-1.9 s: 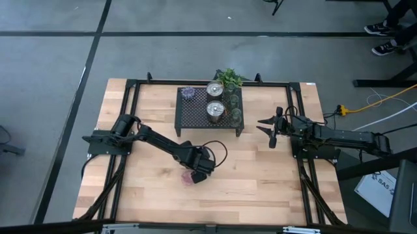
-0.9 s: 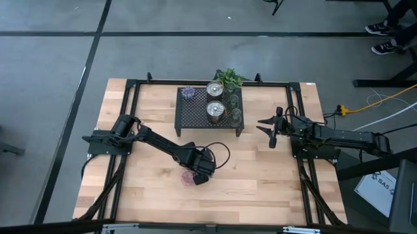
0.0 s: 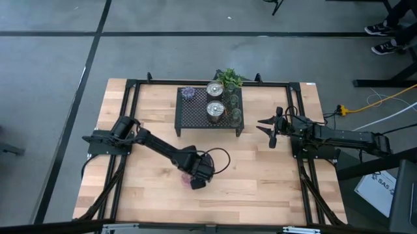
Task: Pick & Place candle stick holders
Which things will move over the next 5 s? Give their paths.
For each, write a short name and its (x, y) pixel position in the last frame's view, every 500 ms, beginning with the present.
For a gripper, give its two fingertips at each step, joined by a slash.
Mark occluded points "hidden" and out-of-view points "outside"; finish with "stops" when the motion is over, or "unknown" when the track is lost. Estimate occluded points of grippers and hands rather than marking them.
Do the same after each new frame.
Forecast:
robot's left gripper: (196, 163)/(199, 174) (197, 163)/(199, 174) (196, 161)/(199, 173) (197, 162)/(198, 175) (196, 159)/(195, 174) (193, 139)/(194, 153) (189, 118)/(192, 130) (183, 106)/(190, 117) (183, 104)/(191, 113) (184, 104)/(192, 113) (183, 99)/(193, 107)

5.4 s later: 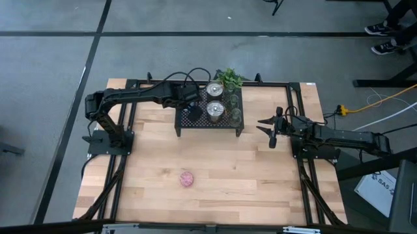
robot's left gripper: (184, 101)/(193, 110) (184, 100)/(193, 110) (184, 100)/(193, 110) (186, 101)/(195, 113) (190, 107)/(198, 121) (193, 136)/(193, 153) (188, 161)/(183, 178) (192, 173)/(186, 190) (192, 171)/(186, 186) (193, 174)/(187, 189) (192, 173)/(185, 190)

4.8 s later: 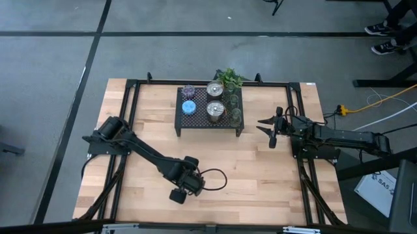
pink candle holder: hidden hidden hidden hidden hidden (186, 165) (188, 151) (189, 135) (189, 124) (189, 119) (190, 118)
robot's left gripper: (193, 174)/(186, 191) (192, 174)/(185, 190) (192, 174)/(187, 185) (190, 171)/(185, 183) (191, 168)/(187, 180) (191, 159)/(188, 172) (192, 146)/(193, 159) (189, 128)/(194, 139) (189, 123)/(194, 133) (187, 118)/(193, 128) (189, 116)/(196, 126)

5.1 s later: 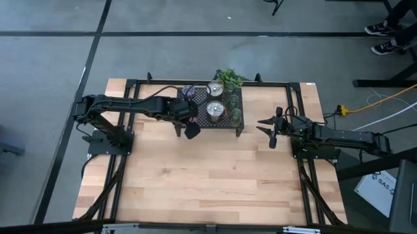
robot's left gripper: (190, 115)/(196, 126) (190, 114)/(197, 125) (189, 115)/(195, 126) (188, 113)/(195, 124) (189, 113)/(196, 124) (189, 114)/(196, 125) (191, 113)/(198, 124) (191, 111)/(197, 124) (192, 112)/(199, 128) (196, 115)/(203, 133) (209, 143)/(205, 163)

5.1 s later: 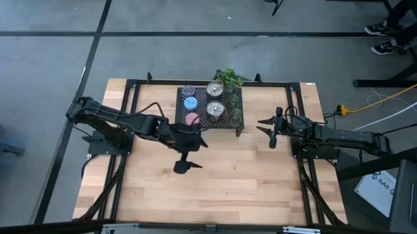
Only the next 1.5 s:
robot's left gripper: (208, 147)/(202, 166) (208, 147)/(202, 167) (201, 150)/(193, 168) (184, 143)/(180, 160)

